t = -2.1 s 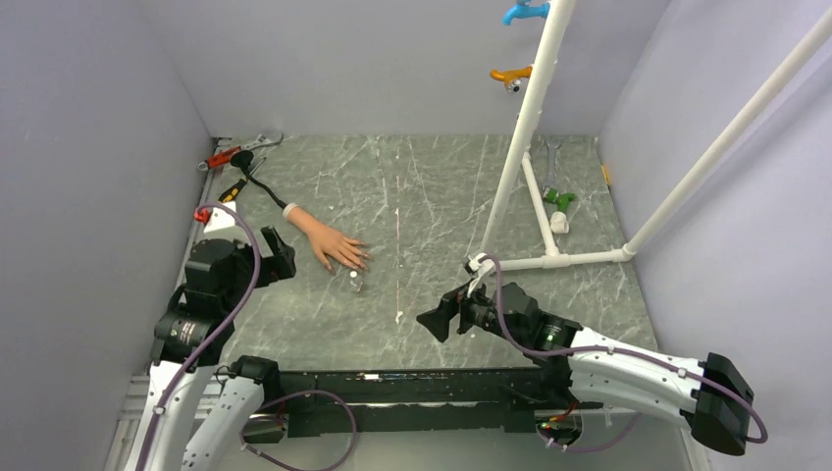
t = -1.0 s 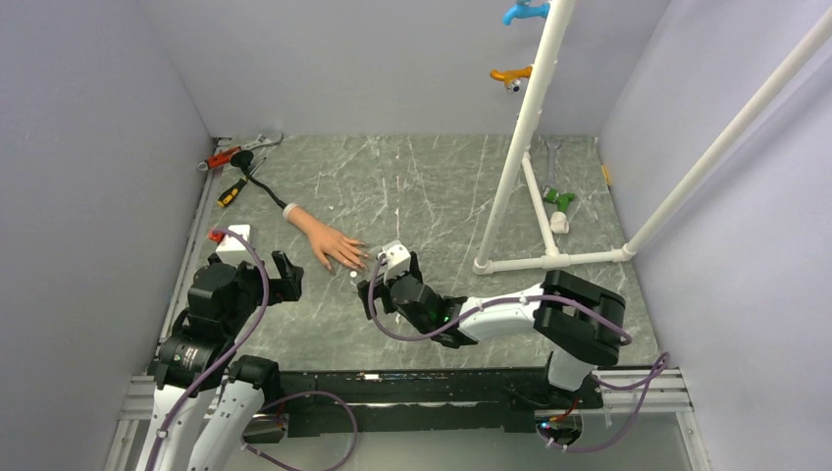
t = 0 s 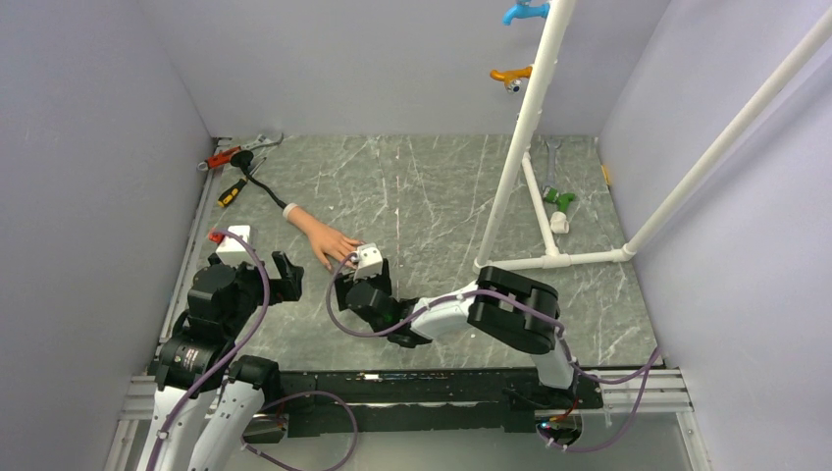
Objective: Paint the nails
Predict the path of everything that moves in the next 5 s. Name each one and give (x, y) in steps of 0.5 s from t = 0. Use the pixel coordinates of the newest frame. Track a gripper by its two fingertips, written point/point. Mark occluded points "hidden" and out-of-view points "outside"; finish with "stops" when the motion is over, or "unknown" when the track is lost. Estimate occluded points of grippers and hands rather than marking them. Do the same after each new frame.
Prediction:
clear nail polish bottle with white cap: hidden hidden hidden hidden (358, 278) (358, 278) (365, 289) (373, 299) (382, 310) (393, 323) (404, 336)
robot's left gripper: (260, 268)/(300, 268) (260, 268)/(300, 267) (261, 268)/(301, 267) (261, 268)/(301, 268) (262, 268)/(302, 268) (262, 268)/(302, 268) (262, 268)/(302, 268) (274, 265)/(313, 271) (327, 272)/(345, 289) (371, 304)/(370, 338) (397, 318)/(394, 349)
robot's right gripper: (340, 283)/(368, 274) (348, 284)/(368, 279) (351, 290)/(375, 281) (356, 291)/(375, 282) (351, 293)/(368, 282) (353, 287)/(367, 279) (358, 286)/(364, 282) (373, 293)/(379, 288) (388, 330)/(390, 321) (413, 348)/(414, 338) (417, 357)/(417, 347)

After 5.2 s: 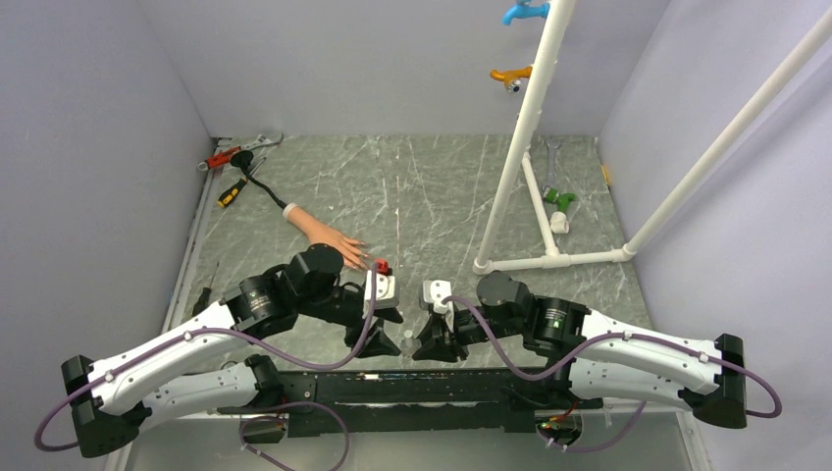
clear nail polish bottle with white cap: (410, 342) (406, 343) (408, 341) (413, 333) (417, 329) (417, 329) (416, 331) (414, 333) (416, 322) (414, 310) (416, 306)
robot's left gripper: (402, 322)/(400, 351) (405, 330)/(403, 352) (406, 345)/(406, 347) (412, 337)/(411, 342) (416, 331)/(416, 336) (417, 333)/(417, 338) (415, 335)/(415, 340) (414, 338)/(414, 343) (405, 316)/(406, 354) (369, 276)/(384, 324) (378, 269)/(388, 317)
robot's right gripper: (413, 355)/(413, 345) (412, 355)/(412, 345) (411, 352)/(412, 343) (424, 354)/(424, 327) (424, 346)/(425, 323) (421, 343)/(423, 320) (419, 340)/(421, 321) (417, 338)/(417, 335) (420, 331)/(421, 324) (419, 320)/(421, 313) (424, 310)/(426, 304)

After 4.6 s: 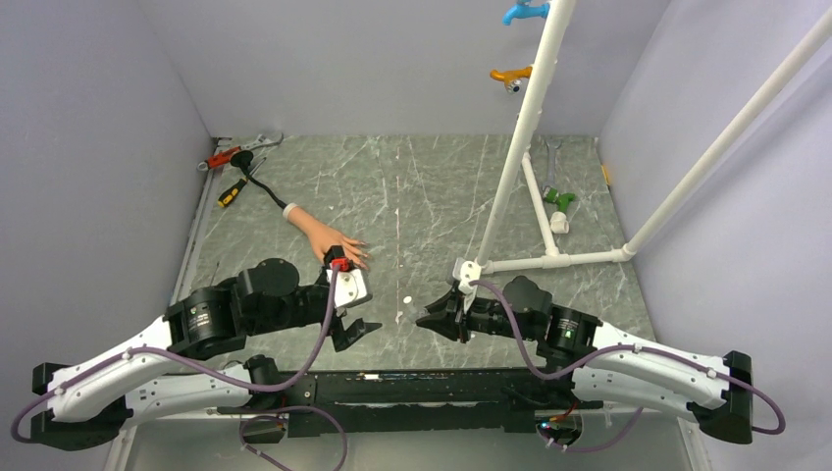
clear nail polish bottle with white cap: (413, 308) (417, 305) (415, 313) (413, 315) (411, 315) (409, 313) (407, 311) (407, 297) (404, 294) (402, 301) (399, 309)
robot's left gripper: (367, 276)/(381, 323) (388, 272)/(394, 315) (402, 291)/(397, 324) (403, 295)/(399, 324) (404, 301)/(401, 321) (407, 310)/(405, 322) (406, 311)/(406, 314) (405, 290)/(406, 294) (399, 275)/(409, 309) (373, 264)/(382, 308) (376, 274)/(375, 318)
robot's right gripper: (418, 317)/(421, 311) (423, 316)/(425, 310) (419, 323)/(420, 316) (416, 325)/(417, 318) (414, 323)/(415, 316) (412, 323)/(412, 315) (409, 318)/(409, 311) (407, 299)/(409, 292) (402, 297)/(404, 290) (400, 310)/(401, 303) (398, 314)/(398, 306)

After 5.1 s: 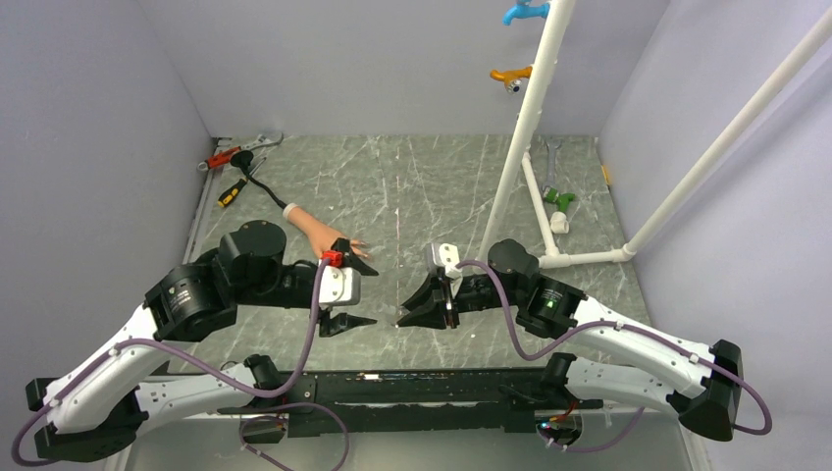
clear nail polish bottle with white cap: (398, 311) (394, 314) (394, 315) (397, 316) (399, 309) (402, 305) (398, 310) (396, 322) (395, 331) stops
robot's left gripper: (378, 276)/(377, 320) (387, 291)/(385, 327) (392, 307)/(390, 324) (392, 320)/(392, 324) (393, 307)/(395, 311) (394, 282)/(411, 318) (370, 257)/(385, 304) (370, 273)/(375, 321) (382, 282)/(380, 330) (391, 296)/(385, 337) (398, 313)/(392, 345)
robot's right gripper: (398, 318)/(398, 311) (396, 319)/(395, 312) (396, 321)/(395, 313) (396, 327)/(395, 320) (398, 316)/(399, 309) (400, 309)/(401, 301) (400, 315)/(401, 307) (400, 328)/(399, 320) stops

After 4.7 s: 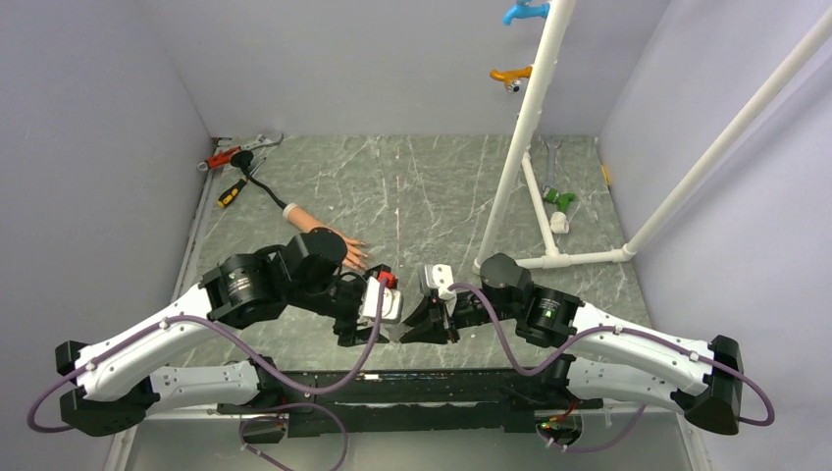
robot's left gripper: (395, 305)/(389, 340) (400, 313)/(395, 342) (397, 310)/(393, 336) (395, 316)/(393, 335) (394, 328)/(394, 330) (394, 326)/(394, 328) (396, 317)/(397, 319) (372, 274)/(389, 320) (375, 291)/(376, 341) (383, 298)/(379, 341) (387, 310)/(382, 346)

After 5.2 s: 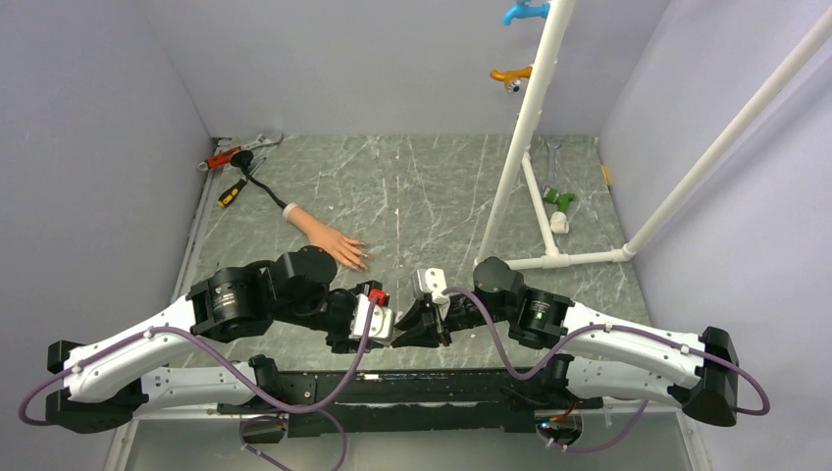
clear nail polish bottle with white cap: (389, 337) (389, 337) (390, 334) (393, 323) hidden (395, 308) (394, 327) hidden hidden hidden hidden
robot's left gripper: (388, 315)/(383, 345) (389, 322)/(386, 341) (388, 331)/(387, 337) (391, 318)/(393, 323) (393, 300)/(405, 322) (385, 274)/(398, 316) (386, 288)/(384, 329) (394, 304)/(390, 334) (395, 311)/(392, 331) (396, 319)/(396, 321) (403, 307)/(404, 310)
robot's right gripper: (392, 340)/(391, 333) (389, 340)/(388, 333) (389, 338)/(389, 330) (392, 326)/(393, 318) (392, 316)/(394, 309) (392, 312)/(394, 305) (397, 334)/(397, 327) (398, 333)/(398, 325) (397, 325)/(397, 317) (398, 323)/(398, 315) (404, 313)/(405, 305)

